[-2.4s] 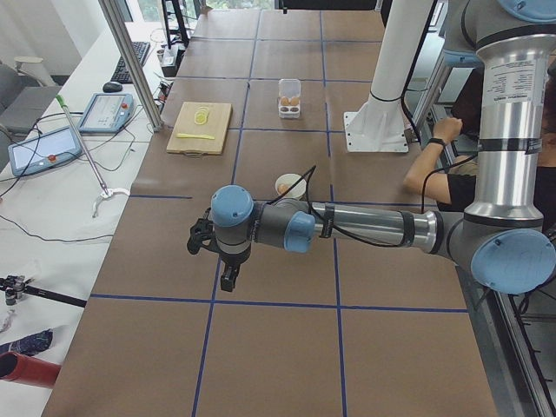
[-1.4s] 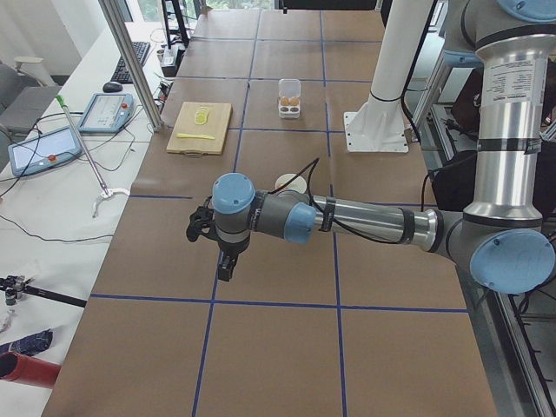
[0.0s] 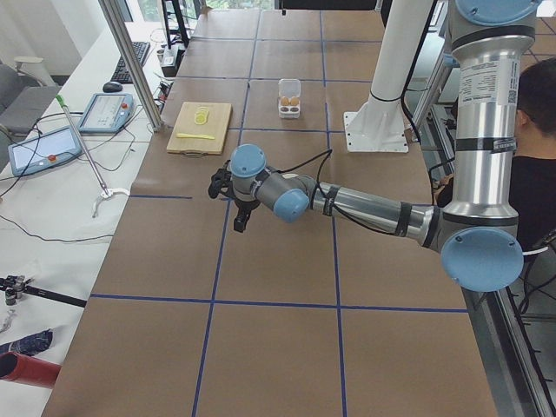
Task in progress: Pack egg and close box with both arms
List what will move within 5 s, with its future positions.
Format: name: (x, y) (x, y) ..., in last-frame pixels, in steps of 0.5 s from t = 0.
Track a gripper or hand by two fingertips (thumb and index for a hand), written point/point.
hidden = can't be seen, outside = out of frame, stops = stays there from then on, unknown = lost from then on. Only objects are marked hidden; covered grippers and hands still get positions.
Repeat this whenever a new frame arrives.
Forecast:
robot's left gripper: (242, 229)/(253, 205) (267, 198)/(270, 176) (277, 191)/(277, 170) (285, 189)/(286, 170) (284, 183)/(292, 167) (264, 182)/(282, 173) (268, 178)/(285, 173) (273, 180)/(292, 177) (274, 186)/(291, 185) (277, 187)/(292, 186) (280, 187)/(294, 186)

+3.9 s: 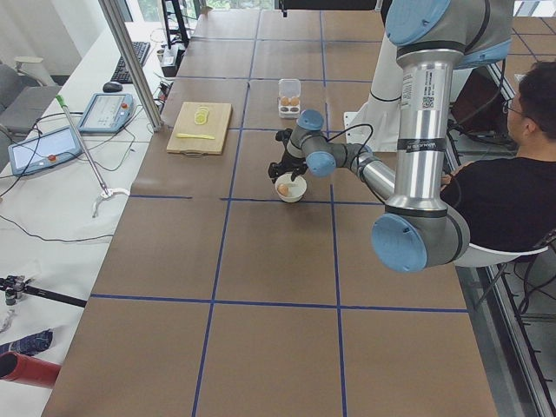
brown egg: (283, 189) (283, 189) (283, 189) (284, 189) (286, 189) (288, 188) (288, 188) (289, 187) (289, 185) (287, 176) (284, 157)
human hand on the left: (446, 177)/(441, 181) (445, 177)/(440, 181) (444, 177)/(438, 182) (443, 177)/(437, 182) (442, 177)/(436, 182) (440, 177)/(433, 182) stops
robot's left gripper: (274, 185)/(291, 184) (276, 187)/(291, 186) (279, 187)/(294, 186) (280, 190)/(295, 188) (282, 191)/(296, 189) (282, 190)/(296, 189) (281, 190)/(296, 189) (281, 190)/(295, 189) (282, 189)/(292, 189) (283, 184)/(293, 182) (279, 164)/(288, 160)

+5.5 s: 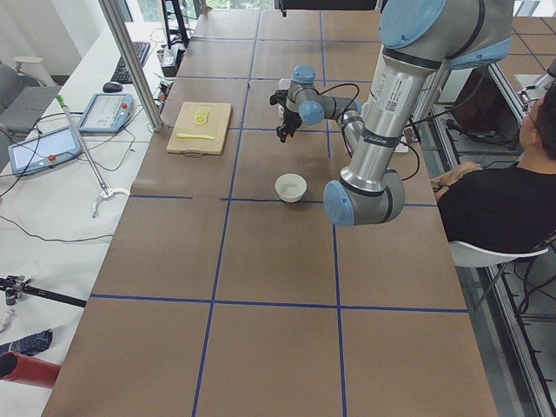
brown egg: (286, 136) (291, 116) (294, 104) stops
robot's left gripper: (288, 134)/(294, 129) (296, 113)/(300, 106) (295, 105)/(299, 99) (295, 108)/(299, 101) (294, 108)/(299, 101) (292, 109)/(299, 97) (282, 120)/(289, 107) (266, 140)/(276, 129) (251, 158)/(264, 148) (238, 174)/(253, 163) (222, 217)/(241, 202)
robot's right gripper: (285, 19)/(284, 14) (285, 19)/(283, 15) (285, 19)/(284, 15) (285, 19)/(284, 15) (285, 20)/(284, 15) (285, 22)/(284, 18) (281, 35)/(280, 31) (277, 64)/(279, 60) (282, 97)/(285, 92) (282, 91)/(286, 86) (276, 57)/(281, 52)

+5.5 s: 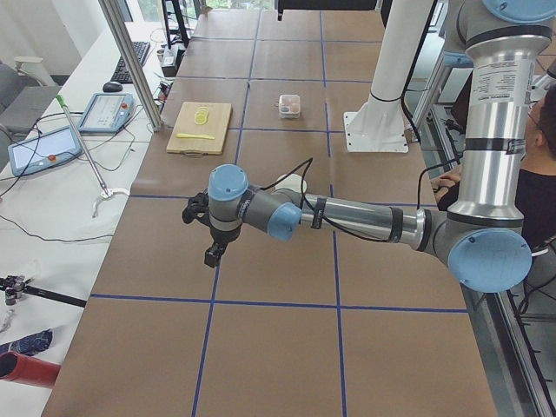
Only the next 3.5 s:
robot's left gripper: (216, 264)/(232, 240) (224, 280)/(235, 252) (250, 291)/(254, 262) (253, 293)/(255, 263) (246, 288)/(249, 258) (247, 292)/(252, 263) (249, 302)/(258, 273) (255, 301)/(264, 272)
robot's right gripper: (280, 23)/(282, 17) (288, 12)/(288, 5) stops

